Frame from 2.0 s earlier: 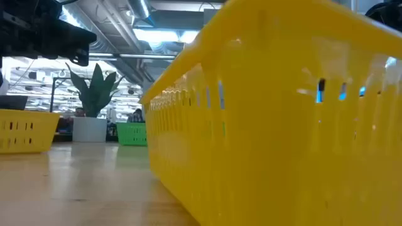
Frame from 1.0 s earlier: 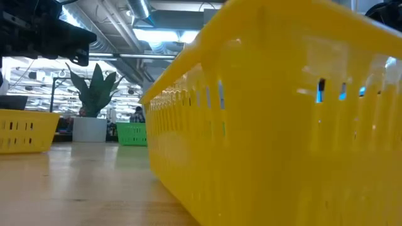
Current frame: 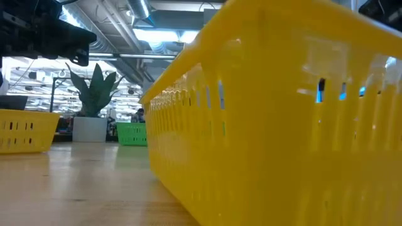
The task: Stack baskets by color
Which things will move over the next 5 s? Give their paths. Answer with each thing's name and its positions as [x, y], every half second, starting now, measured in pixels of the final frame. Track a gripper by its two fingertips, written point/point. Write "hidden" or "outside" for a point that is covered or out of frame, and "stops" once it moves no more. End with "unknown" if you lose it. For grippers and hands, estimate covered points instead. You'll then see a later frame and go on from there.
green plastic basket: hidden hidden hidden hidden hidden hidden hidden hidden hidden [196, 82] [198, 47]
robot's right gripper: [324, 31]/[324, 31] [303, 27]/[303, 27] [286, 40]/[286, 41] [264, 36]/[268, 45] [238, 69]/[247, 78] [223, 90]/[232, 98] [217, 107]/[226, 114] [213, 131]/[222, 137] [218, 136]/[218, 136] [217, 84]/[217, 84] [220, 43]/[220, 43]

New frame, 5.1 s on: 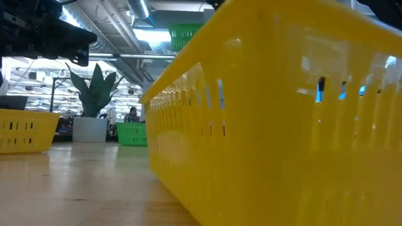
green plastic basket: [199, 38] [212, 39] hidden hidden hidden hidden hidden hidden hidden hidden hidden
robot's left gripper: [94, 35]/[94, 35] [107, 43]/[107, 43] [111, 40]/[111, 40] [120, 43]/[120, 43] [121, 43]/[121, 43] [121, 44]/[121, 44] [122, 41]/[122, 41] [125, 44]/[125, 40] [140, 37]/[141, 33] [150, 86]/[148, 86] [147, 118]/[145, 118]
robot's right gripper: [221, 38]/[221, 38] [239, 47]/[239, 47] [260, 82]/[260, 82] [271, 104]/[271, 104] [267, 109]/[270, 109] [255, 100]/[260, 100] [214, 40]/[218, 43] outside/[213, 5] outside outside outside

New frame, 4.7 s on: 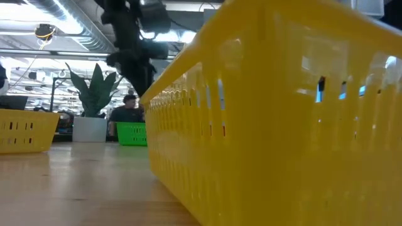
green plastic basket: [138, 134] [137, 134] [137, 133] [161, 83] hidden hidden hidden hidden hidden hidden hidden
robot's left gripper: [149, 102]/[146, 102] [145, 125]/[142, 125] [141, 139]/[141, 139] [172, 79]/[172, 79] [235, 30]/[235, 30] [262, 73]/[262, 73] [262, 94]/[262, 94] [260, 104]/[260, 104] [260, 104]/[262, 103] [258, 105]/[260, 104] [256, 107]/[256, 107]

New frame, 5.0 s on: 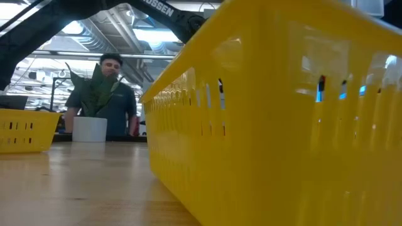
robot's left gripper: [256, 107]/[256, 107] [254, 108]/[255, 108] [255, 106]/[257, 107] [252, 101]/[254, 101] [218, 60]/[219, 59] [180, 3]/outside outside outside outside outside outside
robot's right gripper: outside outside outside outside outside outside outside outside outside/[303, 6] [279, 34]/[291, 51] [272, 66]/[285, 81]

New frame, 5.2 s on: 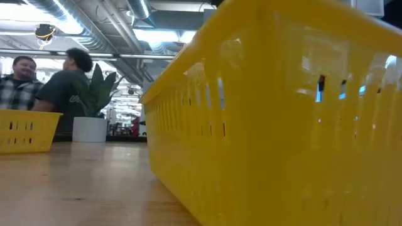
yellow plastic basket: [283, 129] [298, 135] [310, 73] [314, 14] [327, 43] [337, 97] [334, 120] [332, 134] stops
yellow plastic basket: hidden hidden [351, 141] [351, 141] [351, 141] [350, 141] [338, 141] [332, 141] stops
robot's left gripper: outside outside outside outside outside outside outside outside outside [46, 74]/[50, 72] [32, 106]/[35, 105]
robot's right gripper: [271, 69]/[284, 84] [260, 125]/[272, 132] [269, 86]/[270, 86] [285, 2]/[285, 2] [335, 45]/[335, 45] [332, 90]/[333, 91] [326, 100]/[331, 102] [298, 51]/[302, 55] outside outside outside

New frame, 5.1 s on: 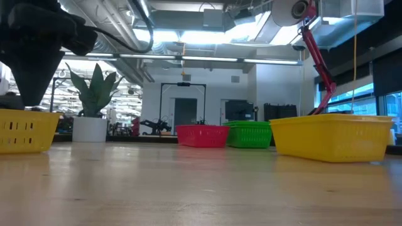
yellow plastic basket: [332, 134] [332, 134] [332, 134] [332, 134] [332, 134] [332, 134] [320, 134] [311, 134] [305, 134] stops
yellow plastic basket: [13, 131] [13, 131] [92, 95] [178, 58] [268, 48] [299, 72] [302, 88] [303, 105] [303, 124] [303, 129] [303, 129]
yellow plastic basket: [332, 141] [332, 141] [332, 141] [332, 141] [332, 141] [332, 141] [320, 140] [311, 140] [305, 139] stops
robot's left gripper: [33, 106]/[36, 105] [28, 119]/[30, 119] [58, 88]/[59, 88] [181, 12]/[181, 12] [279, 4]/[279, 4] [321, 35]/[321, 35] [321, 58]/[321, 58] [310, 67]/[312, 65] [306, 70]/[313, 65] [309, 55]/[313, 51] outside

